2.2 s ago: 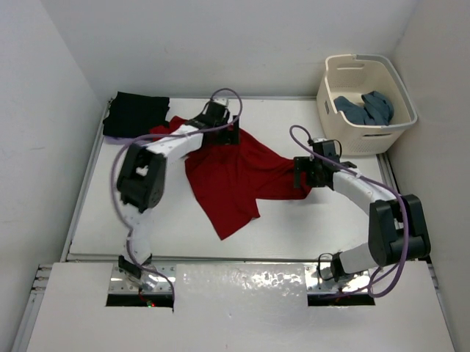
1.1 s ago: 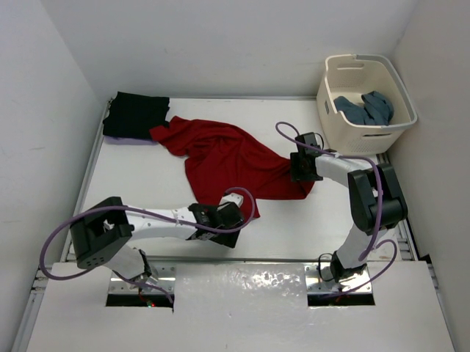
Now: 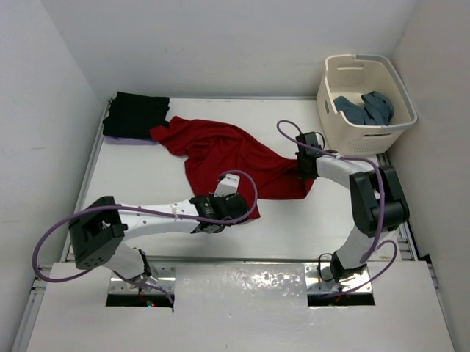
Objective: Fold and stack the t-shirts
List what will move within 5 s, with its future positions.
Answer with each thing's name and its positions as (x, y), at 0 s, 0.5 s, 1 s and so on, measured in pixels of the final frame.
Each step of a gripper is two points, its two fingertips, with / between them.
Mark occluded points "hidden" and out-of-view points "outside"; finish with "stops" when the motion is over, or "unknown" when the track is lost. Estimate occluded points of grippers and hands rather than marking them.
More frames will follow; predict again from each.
red t-shirt: (231, 166) (228, 155) (224, 142) (219, 135) (202, 185) (238, 208) (233, 209) (234, 199) (236, 190) (237, 179) (239, 172)
robot's left gripper: (219, 213)/(221, 213) (201, 181)/(203, 181) (167, 104)/(169, 103) (47, 59)/(49, 58) outside (152, 72)/(153, 72) (179, 105)/(203, 105) (165, 150)/(190, 143) (175, 168)/(199, 163) (188, 127)/(209, 123) (186, 127)/(210, 125)
robot's right gripper: (306, 176)/(307, 176) (317, 172)/(318, 172) (339, 140)/(340, 140) (392, 99)/(393, 99) (418, 101)/(419, 101) (328, 125)/(328, 125) (299, 136)/(324, 133) (288, 177)/(312, 173) (290, 192)/(314, 189) (295, 162)/(318, 161) (291, 167)/(315, 161)

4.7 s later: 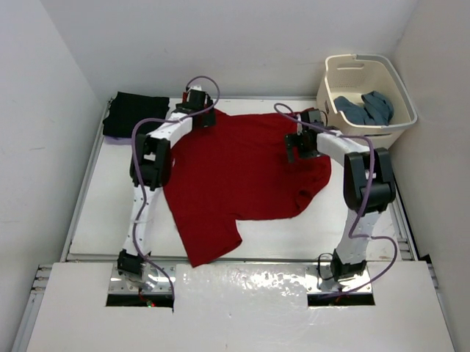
robot's left gripper: (188, 125)/(210, 123) (194, 144)/(219, 142) (185, 168)/(209, 165) (184, 167)/(208, 164) (181, 159)/(205, 150) (178, 233)/(204, 226) (180, 259)/(205, 253) (186, 262)/(204, 257) (197, 260)/(198, 259) (202, 253)/(203, 253) (201, 254)/(202, 253)
robot's right gripper: (292, 161)/(315, 155) (301, 186)/(326, 181) (322, 203)/(348, 202) (328, 208)/(355, 212) (313, 195)/(340, 201) (317, 203)/(343, 211) (317, 206)/(343, 214) (317, 208)/(343, 216) (321, 211)/(346, 220) (321, 206)/(342, 217) (332, 207)/(335, 209)

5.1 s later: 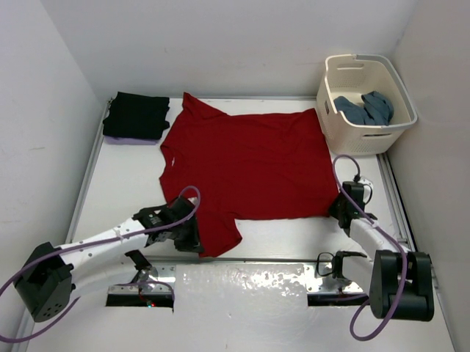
red t-shirt: (243, 171) (245, 167) (247, 158) (245, 150) (245, 148) (245, 147) (245, 147) (246, 149) (243, 183) (244, 198) (244, 199)
robot's left gripper: (203, 251)/(204, 251) (221, 218)/(222, 218) (206, 169)/(207, 168) (186, 142)/(188, 141) (188, 131)/(189, 131) (178, 128)/(198, 123) (181, 147)/(201, 141) (185, 172)/(204, 164) (180, 219)/(196, 204) (167, 210)/(185, 192) (169, 143)/(189, 131)
robot's right gripper: (331, 208)/(332, 209) (328, 206)/(329, 206) (333, 183)/(333, 184) (335, 164)/(335, 164) (332, 157)/(333, 158) (325, 154)/(339, 158) (303, 158)/(327, 162) (297, 172)/(320, 175) (302, 206)/(326, 210) (308, 208)/(334, 213) (308, 159)/(335, 163)

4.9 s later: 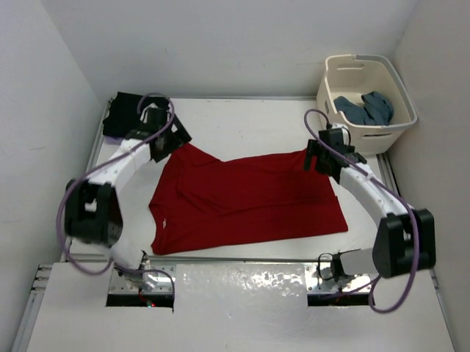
red t-shirt: (244, 199) (244, 199) (244, 199) (244, 199) (244, 199) (245, 200) (246, 205) (247, 209) stops
robot's left gripper: (167, 154)/(188, 139) (170, 136)/(188, 129) (175, 139)/(185, 135) (179, 137)/(180, 136) (177, 136)/(178, 136) (168, 154)/(169, 153) (162, 189)/(164, 188) (167, 214)/(168, 214) (170, 226)/(173, 224) (171, 219)/(186, 211) (190, 205)/(194, 203)
robot's right gripper: (310, 166)/(337, 170) (305, 151)/(330, 154) (302, 153)/(326, 155) (301, 143)/(323, 147) (313, 148)/(314, 148) (319, 146)/(320, 146) (324, 154)/(325, 154) (326, 161)/(327, 161) (328, 176)/(330, 176) (321, 178)/(347, 181) (289, 185)/(312, 187)

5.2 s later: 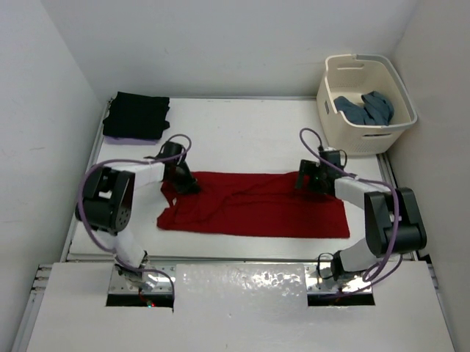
red t-shirt: (253, 205) (253, 177) (238, 178) stops
robot's left gripper: (196, 192)/(199, 190) (219, 128)/(221, 127) (237, 114)/(242, 110) (237, 110)/(248, 100) (214, 69)/(233, 60) (178, 208)/(199, 196) (175, 222)/(196, 209) (175, 223)/(196, 210) (176, 223)/(197, 211) (178, 224)/(199, 213) (184, 231)/(205, 221)
robot's right gripper: (297, 186)/(320, 190) (281, 211)/(304, 212) (243, 271)/(258, 254) (230, 261)/(244, 240) (251, 231)/(272, 215) (255, 238)/(269, 225) (254, 237)/(260, 230) (254, 233)/(255, 232) (251, 234)/(251, 234) (246, 242)/(248, 240) (239, 248)/(257, 230)

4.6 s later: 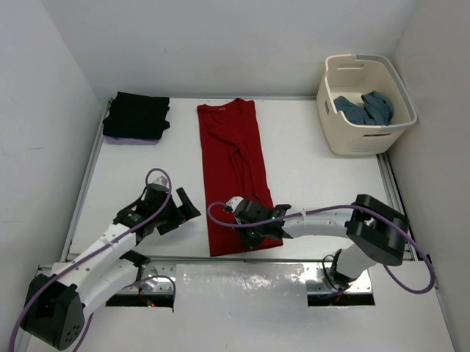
red t-shirt: (236, 178) (236, 178) (236, 178) (236, 178) (236, 175) (233, 160) (233, 153) (232, 151) stops
robot's left gripper: (179, 225)/(200, 214) (188, 235)/(209, 226) (202, 257)/(219, 254) (213, 255)/(215, 254) (222, 242)/(223, 242) (221, 203)/(222, 202) (211, 163)/(213, 162) (206, 150)/(207, 150) (199, 142)/(219, 133) (190, 177)/(211, 168) (195, 197)/(216, 189)
robot's right gripper: (245, 245)/(248, 241) (244, 244)/(263, 226) (272, 244)/(295, 235) (269, 239)/(284, 236) (274, 236)/(274, 236) (266, 197)/(267, 197) (261, 158)/(262, 158) (256, 146)/(257, 146) (246, 140)/(268, 138) (244, 166)/(266, 162) (254, 182)/(275, 181)

